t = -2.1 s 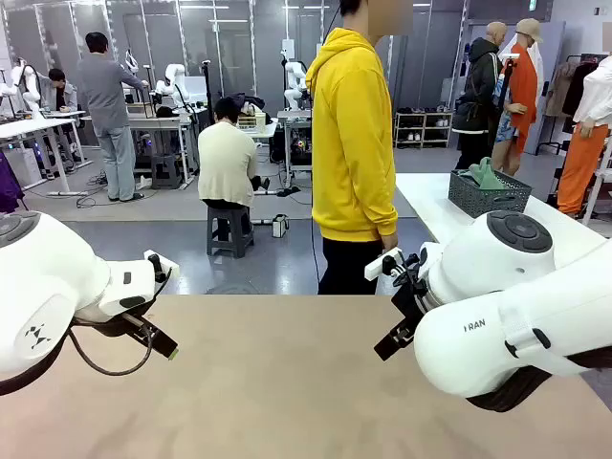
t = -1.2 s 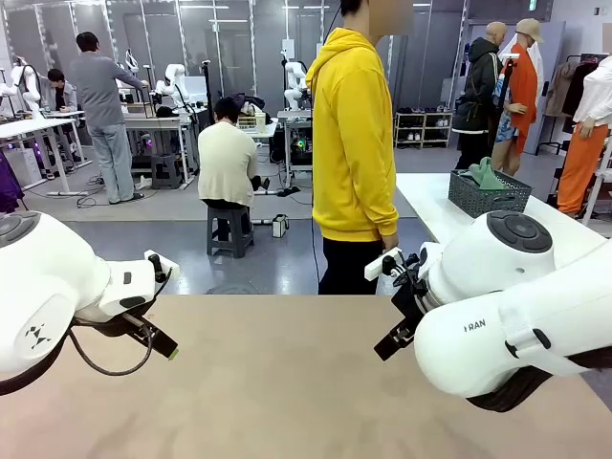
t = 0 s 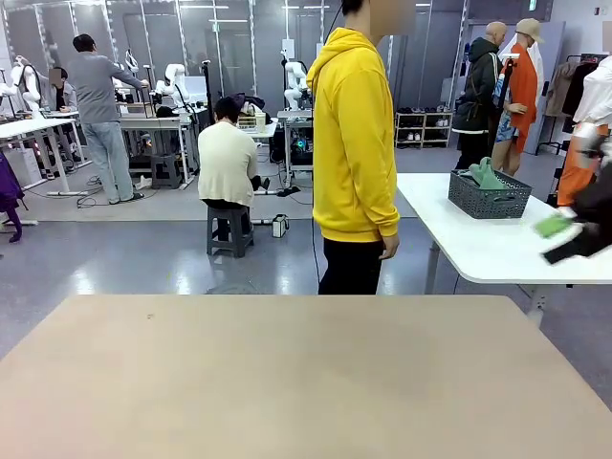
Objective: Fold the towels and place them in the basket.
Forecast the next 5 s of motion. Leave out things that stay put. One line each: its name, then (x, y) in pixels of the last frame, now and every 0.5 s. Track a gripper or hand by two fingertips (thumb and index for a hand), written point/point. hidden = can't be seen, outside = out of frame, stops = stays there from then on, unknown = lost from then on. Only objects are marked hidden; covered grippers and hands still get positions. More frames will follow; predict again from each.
dark gray plastic basket: (490, 195) (490, 195) (490, 195) (490, 195) (490, 195) (490, 195) (483, 181) (475, 165) (476, 162) (476, 155) (479, 140)
green towel: (485, 180) (485, 180) (485, 180) (485, 180) (485, 180) (485, 180) (477, 168) (458, 166) (444, 175) stops
hand on the left: (394, 254)/(383, 258) (394, 254)/(383, 259) (393, 256)/(382, 261) (392, 264)/(381, 268) (395, 270)/(384, 274) (393, 235)/(382, 239) (397, 229)/(386, 234) (408, 220)/(400, 226) (439, 190)/(435, 198) (479, 151)/(484, 159) (483, 133)/(492, 136)
hand on the right: outside outside outside (439, 157)/(442, 166) (463, 167)/(471, 165) (471, 170)/(479, 170) (463, 158)/(471, 158) (456, 148)/(459, 149) (463, 142)/(459, 147) outside outside
robot's right gripper: (550, 261)/(544, 233) outside outside stops

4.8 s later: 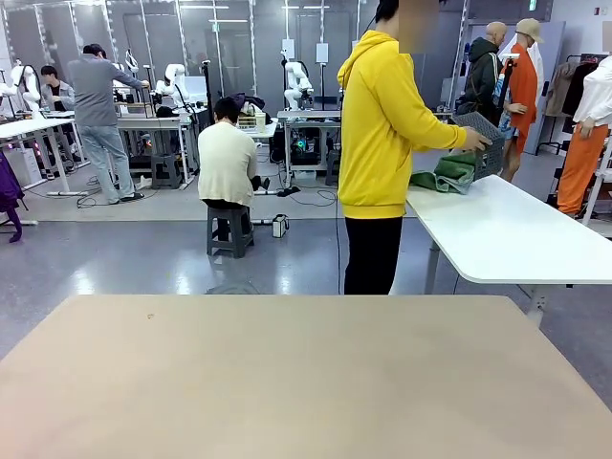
dark gray plastic basket: (476, 146) (483, 130) (486, 139) (493, 194) (517, 215) (545, 225) (568, 233) stops
light blue towel: hidden (457, 160) (459, 161) (460, 162) (460, 162) (460, 162) (460, 162) (460, 162) (460, 162) (460, 162) (464, 148)
hand on the left: (482, 139)/(491, 143) (484, 124)/(493, 126) (480, 146)/(490, 150) (483, 192)/(489, 205) (471, 217)/(472, 230) (454, 237)/(450, 246) (435, 253)/(426, 259) (404, 255)/(392, 261) (413, 247)/(404, 253) (407, 258)/(396, 265) (432, 210)/(427, 217)
hand on the right: outside outside (480, 122)/(475, 131) (480, 161)/(484, 168) outside outside outside outside outside (451, 157)/(457, 156) (453, 126)/(459, 124)

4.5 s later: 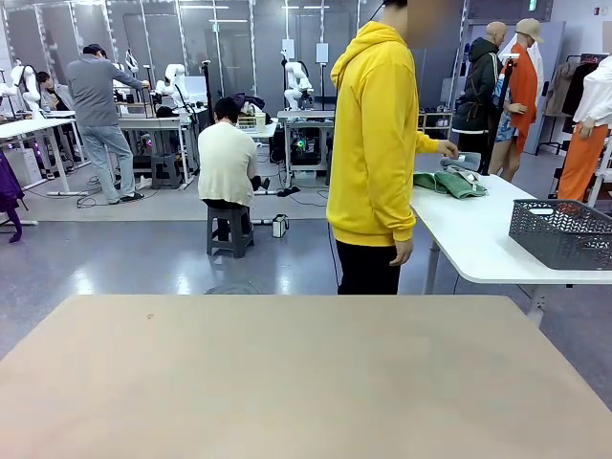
light blue towel: (460, 162) (464, 148) (468, 134) (449, 150) (421, 171) (361, 208) (303, 239) (278, 229) (267, 241) (271, 379) (271, 379)
hand on the left: (407, 258)/(396, 265) (432, 210)/(427, 217) (456, 162)/(458, 168) (446, 159)/(449, 165) (405, 177)/(407, 183) (333, 184)/(337, 193) (261, 194)/(265, 206) (215, 173)/(220, 187) (190, 170)/(195, 185) (206, 295)/(203, 314) (210, 299)/(205, 316)
hand on the right: (451, 157)/(457, 156) (453, 126)/(459, 124) (455, 95)/(461, 92) (450, 97)/(458, 93) (429, 112)/(439, 109) (384, 142)/(392, 143) (342, 183)/(344, 192) (339, 170)/(334, 183) (352, 163)/(345, 178) (348, 290)/(350, 303) (345, 297)/(343, 309)

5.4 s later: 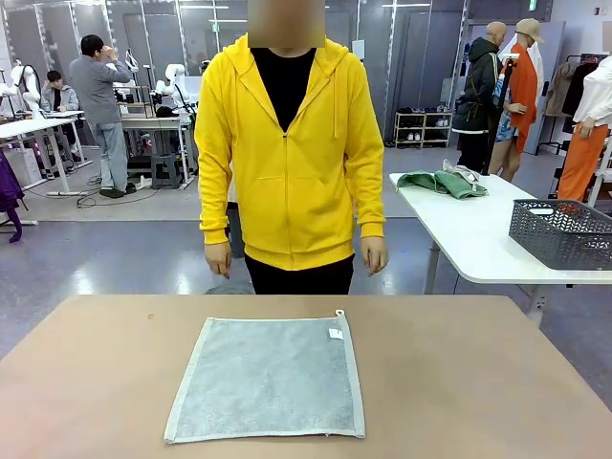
beige gray towel: (463, 176) (463, 176) (463, 176) (463, 176) (463, 173) (463, 158) (464, 143) (444, 152) (428, 174) hidden (502, 160)
hand on the left: (229, 265)/(228, 278) (232, 270)/(230, 281) (263, 274)/(257, 281) (314, 267)/(306, 272) (387, 243)/(378, 248) (417, 215)/(412, 220) (447, 187)/(447, 193) (465, 170)/(468, 176) outside outside (533, 113)/(538, 119)
hand on the right: (366, 264)/(370, 274) (362, 248)/(364, 257) (373, 229)/(375, 238) (396, 200)/(400, 205) (431, 161)/(438, 159) (440, 137)/(448, 134) (449, 113)/(457, 109) (440, 112)/(449, 109) (429, 131)/(439, 131) (431, 142)/(440, 145) (478, 122)/(487, 125)
robot's left gripper: outside outside outside outside/(13, 264) (11, 323)/(37, 282) (14, 324)/(41, 282) (73, 350)/(102, 303) (120, 381)/(145, 333) (138, 399)/(159, 353) (140, 400)/(160, 354) (152, 432)/(168, 387)
robot's right gripper: outside outside (607, 230)/outside (517, 255)/(543, 270) (505, 284)/(536, 311) (503, 283)/(535, 311) (450, 318)/(491, 360) (409, 367)/(447, 421) (393, 381)/(424, 433) (390, 382)/(422, 434) (370, 413)/outside

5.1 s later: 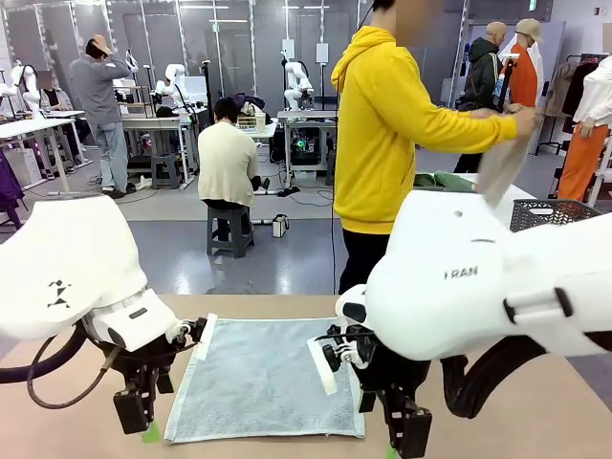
beige gray towel: (502, 160) (471, 205) (453, 211) (453, 211) (453, 211) (451, 212) (449, 205) (446, 202) (442, 203) (442, 202) hidden
hand on the left: (533, 113)/(538, 119) (494, 175)/(493, 185) (453, 193)/(447, 206) (462, 205)/(456, 216) (471, 218)/(466, 226) (465, 221)/(459, 230) (462, 197)/(464, 202) (452, 189)/(459, 192) (445, 193)/(450, 199) (452, 186)/(453, 195) outside
hand on the right: (493, 114)/(503, 117) outside outside outside outside outside (419, 198)/(428, 199) (417, 197)/(426, 199) (416, 196)/(423, 200) outside outside
robot's left gripper: (154, 437)/(170, 392) (164, 445)/(178, 400) (170, 457)/(182, 414) outside/(178, 420) outside/(174, 421) outside/(175, 423) (172, 448)/(174, 440) (175, 447)/(177, 440) (175, 444)/(176, 441) (177, 422)/(178, 419) (181, 390)/(182, 387)
robot's right gripper: (366, 417)/outside (355, 428)/outside (355, 429)/outside (355, 426)/outside (353, 425)/outside (354, 427)/outside (356, 442)/(357, 456) (355, 439)/(355, 440) (359, 437)/(359, 440) (355, 418)/(355, 420) (350, 394)/(350, 397)

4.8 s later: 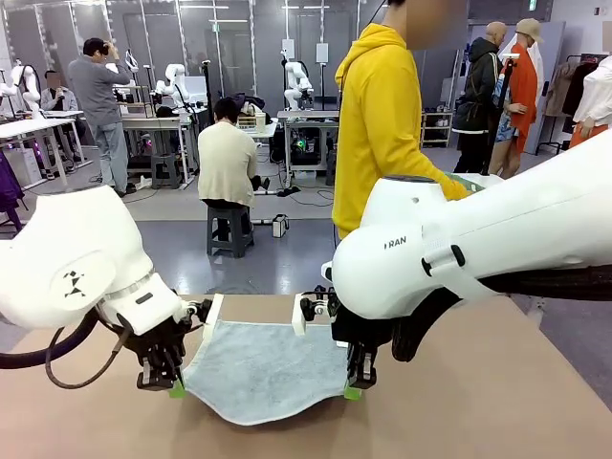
green towel: (445, 185) (445, 185) (445, 185) hidden hidden hidden hidden (445, 185) (449, 170) (426, 183) (423, 191)
light blue towel: (269, 369) (269, 369) (271, 365) (275, 357) (275, 360) (275, 354) stops
hand on the left: outside outside outside outside outside outside (425, 270)/(413, 276) outside outside (448, 147)/(453, 155) (441, 145)/(442, 155)
hand on the right: outside outside outside outside outside outside outside outside (461, 150)/(471, 142) (428, 131)/(437, 128) (429, 136)/(437, 134)
robot's left gripper: (180, 395)/(181, 392) (181, 391)/(182, 388) (186, 370)/(187, 368) (210, 332)/(211, 329) (223, 323)/(223, 321) (217, 324)/(216, 323) (213, 319)/(213, 318) (211, 319)/(211, 317) (215, 327)/(212, 315) (216, 326)/(212, 307) (212, 322)/(208, 295)
robot's right gripper: (350, 398)/(350, 400) (350, 395)/(350, 397) (342, 369)/(342, 371) (343, 331)/(342, 333) (336, 331)/(336, 333) (344, 329)/(344, 330) (347, 324)/(346, 325) (345, 323)/(345, 325) (348, 321)/(346, 329) (345, 314)/(341, 329) (345, 301)/(337, 329)

